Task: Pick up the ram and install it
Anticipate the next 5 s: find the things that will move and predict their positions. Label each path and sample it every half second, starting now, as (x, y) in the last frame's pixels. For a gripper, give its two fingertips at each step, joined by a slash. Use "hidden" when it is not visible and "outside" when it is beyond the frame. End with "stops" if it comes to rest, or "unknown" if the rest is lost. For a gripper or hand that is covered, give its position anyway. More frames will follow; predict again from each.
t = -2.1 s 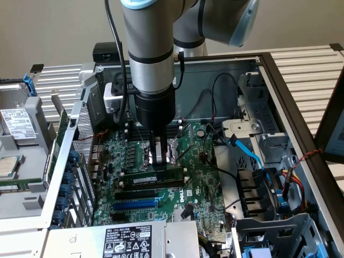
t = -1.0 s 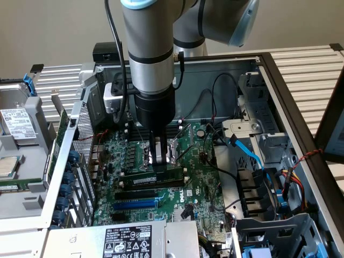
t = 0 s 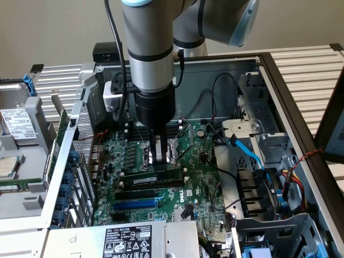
green RAM stick: (153, 178) (153, 178) (153, 178) (153, 178) (153, 175) (153, 172) stops
black robot gripper: (160, 180)/(160, 172) (162, 179)/(161, 171) (162, 179)/(161, 172) (162, 178)/(161, 174) (162, 174)/(161, 171) (162, 170)/(161, 167) (161, 170)/(161, 166) (161, 170)/(160, 166) (161, 169)/(160, 165) stops

